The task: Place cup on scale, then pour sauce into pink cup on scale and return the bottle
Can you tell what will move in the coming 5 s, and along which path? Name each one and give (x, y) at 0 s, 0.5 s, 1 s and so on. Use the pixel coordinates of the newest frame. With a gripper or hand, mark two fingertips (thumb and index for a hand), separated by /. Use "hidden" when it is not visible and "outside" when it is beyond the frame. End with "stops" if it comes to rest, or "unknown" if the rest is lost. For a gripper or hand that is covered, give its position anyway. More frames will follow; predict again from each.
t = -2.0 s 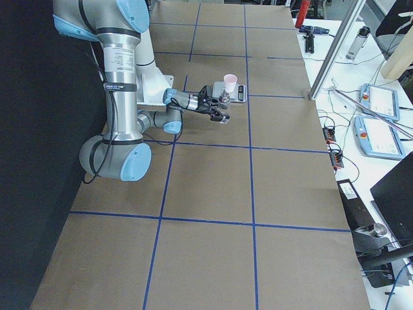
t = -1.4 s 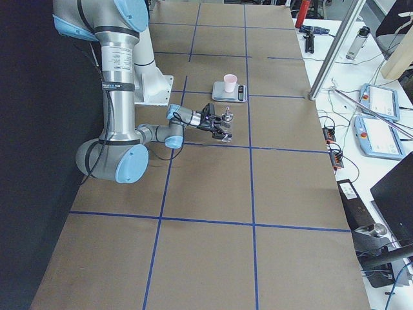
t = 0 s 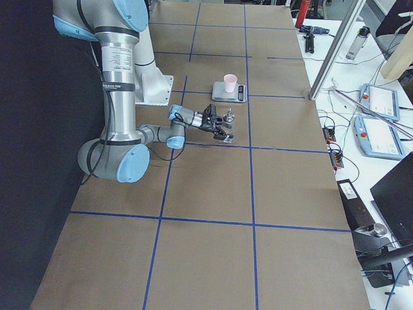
robot gripper: (232, 137)/(231, 128) (232, 138)/(231, 128) (231, 139)/(231, 126) (231, 140)/(232, 124) (227, 140)/(228, 124) (223, 140)/(224, 125) (219, 141)/(220, 127) (214, 146)/(214, 130) (221, 155)/(221, 141) (237, 168)/(235, 155) (252, 180)/(248, 169)

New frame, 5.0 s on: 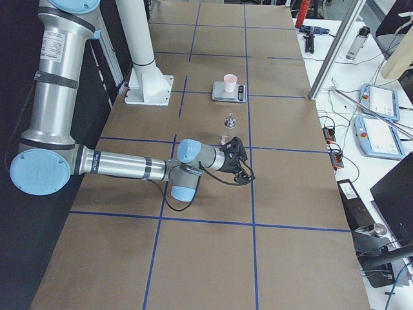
robot gripper: (252, 179)/(248, 168) (246, 191)/(244, 182) (239, 204)/(239, 196) (233, 216)/(234, 210) (211, 224)/(213, 218) (205, 224)/(206, 218) (205, 223)/(206, 217) (205, 222)/(206, 217) (205, 222)/(206, 216) (204, 220)/(205, 215) (203, 218)/(204, 213)

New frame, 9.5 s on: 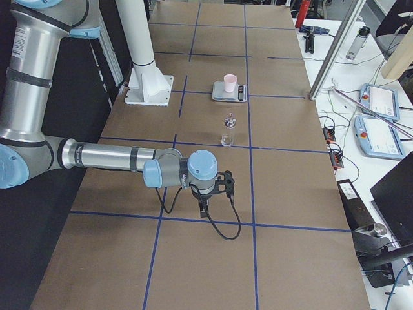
robot gripper: (204, 216)/(205, 211) (204, 217)/(205, 212) (204, 217)/(205, 212) (204, 217)/(205, 212) (204, 217)/(205, 212) (204, 217)/(206, 211) (205, 216)/(206, 211) (206, 217)/(207, 212) (208, 220)/(209, 214) (210, 222)/(210, 216) (211, 222)/(211, 216)

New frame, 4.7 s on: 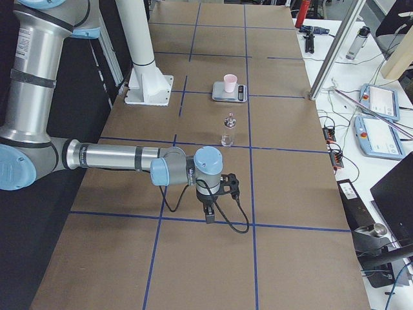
long reacher tool with green handle: (376, 115) (376, 115) (376, 115) (376, 115) (376, 115) (376, 115) hidden hidden hidden hidden (310, 136)
robot gripper: (210, 223)/(210, 217) (211, 222)/(211, 216) (211, 222)/(211, 216) (208, 227)/(208, 221) (208, 229)/(208, 223) (207, 230)/(208, 224) (206, 232)/(207, 225) (205, 233)/(205, 227) stops

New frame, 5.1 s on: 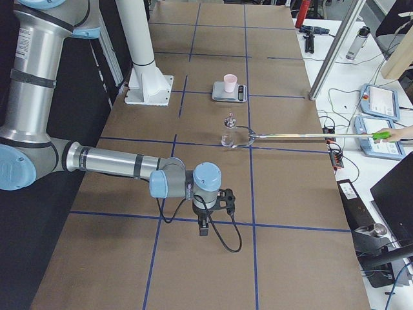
clear glass sauce bottle: (228, 131) (232, 131) (235, 131) (238, 130) stops
long reacher tool with green handle: (310, 136) (308, 136) (306, 136) (307, 136) (324, 133) (340, 131) hidden hidden hidden hidden hidden
human hand: (378, 132)/(382, 141) (375, 131)/(379, 140) (372, 130)/(375, 140) (369, 130)/(372, 139) outside outside outside outside outside outside outside

